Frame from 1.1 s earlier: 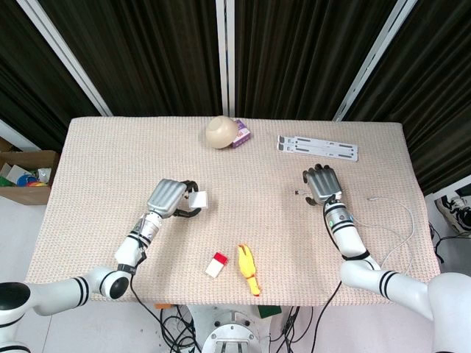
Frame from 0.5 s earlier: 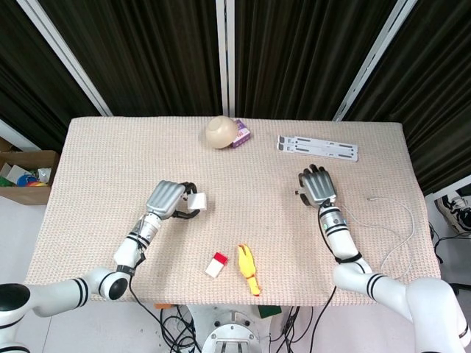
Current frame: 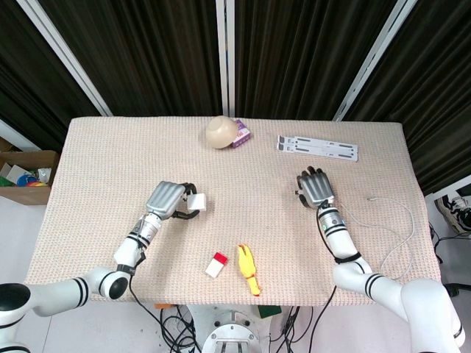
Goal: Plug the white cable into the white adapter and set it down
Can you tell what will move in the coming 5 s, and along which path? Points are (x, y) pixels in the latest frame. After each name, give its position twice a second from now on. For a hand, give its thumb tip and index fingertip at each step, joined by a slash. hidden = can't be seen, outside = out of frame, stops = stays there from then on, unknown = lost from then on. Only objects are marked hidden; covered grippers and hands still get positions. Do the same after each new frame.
white adapter: (197, 202) (197, 202) (195, 201) (194, 200) (199, 188) (209, 181) (216, 181) (219, 182) (220, 183) stops
white cable: (384, 229) (384, 229) (383, 228) (381, 227) (371, 226) (356, 225) (346, 225) (342, 224) (340, 224) stops
left robot hand: (199, 212)/(194, 193) (199, 212)/(195, 193) (198, 211)/(194, 192) (197, 209)/(192, 191) (202, 198)/(198, 179) (212, 191)/(207, 172) (220, 191)/(214, 171) (222, 192)/(218, 173) stops
right robot hand: (300, 195)/(300, 187) (300, 194)/(300, 187) (300, 192)/(299, 185) (299, 189)/(297, 181) (285, 186)/(282, 177) (264, 185)/(259, 175) (247, 183)/(242, 173) (240, 182)/(235, 173) (237, 184)/(232, 174) (235, 184)/(230, 176) (233, 185)/(228, 177)

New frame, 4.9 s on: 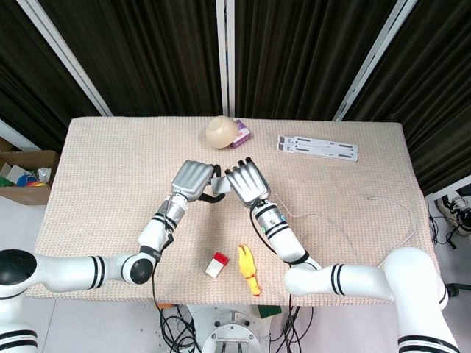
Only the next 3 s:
white adapter: (221, 185) (221, 187) (221, 188) (217, 189) (210, 193) (204, 195) (204, 192)
white cable: (338, 224) (336, 224) (336, 224) (335, 225) (332, 225) (327, 224) (326, 224)
left robot hand: (224, 195)/(219, 175) (225, 196)/(219, 176) (226, 197)/(219, 178) (222, 198)/(215, 178) (213, 203)/(210, 183) (182, 199)/(184, 177) (149, 186)/(151, 161)
right robot hand: (233, 185)/(228, 176) (231, 185)/(226, 177) (230, 186)/(225, 178) (235, 196)/(223, 172) (258, 206)/(241, 160) (311, 203)/(309, 153) (352, 204)/(360, 154)

